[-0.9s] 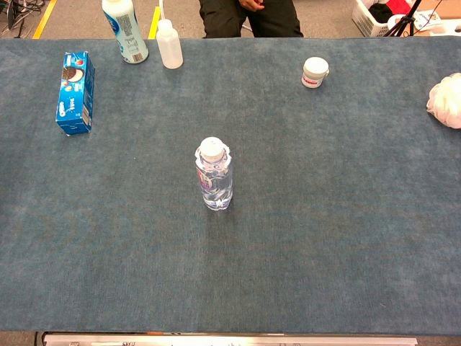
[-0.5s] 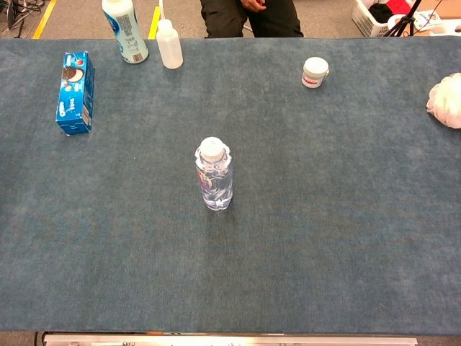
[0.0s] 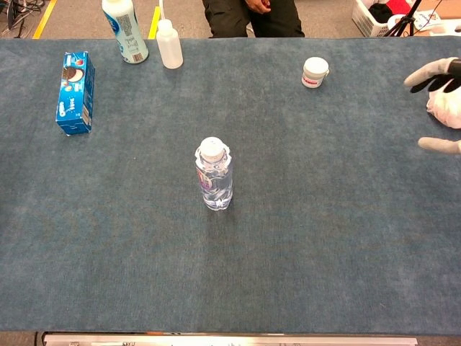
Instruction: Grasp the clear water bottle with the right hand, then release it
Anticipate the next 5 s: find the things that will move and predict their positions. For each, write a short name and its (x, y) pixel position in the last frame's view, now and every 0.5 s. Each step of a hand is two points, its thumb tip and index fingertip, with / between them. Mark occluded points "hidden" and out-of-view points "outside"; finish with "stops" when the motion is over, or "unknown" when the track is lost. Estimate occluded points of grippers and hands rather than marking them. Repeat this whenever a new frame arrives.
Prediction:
white and black robot hand: (419, 143)/(406, 84) (325, 171)/(305, 116) (257, 187)/(236, 135) (224, 193)/(211, 144) (216, 195)/(209, 146) (218, 190)/(199, 136) (218, 190)/(207, 143) (218, 187)/(201, 139) (219, 190)/(207, 143) (233, 194)/(209, 115) (296, 170)/(275, 85)

